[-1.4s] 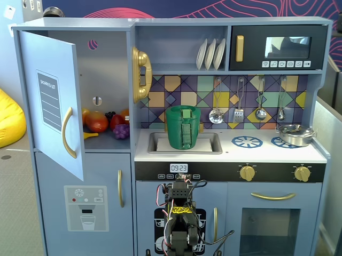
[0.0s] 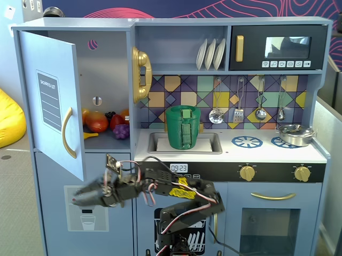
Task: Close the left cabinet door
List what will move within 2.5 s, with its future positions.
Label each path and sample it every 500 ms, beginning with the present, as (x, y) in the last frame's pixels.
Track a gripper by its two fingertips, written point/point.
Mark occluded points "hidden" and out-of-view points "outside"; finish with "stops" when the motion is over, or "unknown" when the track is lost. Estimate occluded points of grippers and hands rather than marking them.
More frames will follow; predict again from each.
blue cabinet door with shopping list: (52, 101) (52, 101) (60, 100) (74, 92) (76, 91) (76, 91)
black robot gripper: (73, 194)/(72, 203) (38, 174)/(37, 182) (54, 165)/(52, 173) (98, 150)/(99, 156) (139, 163)/(140, 169) (162, 174)/(163, 181)

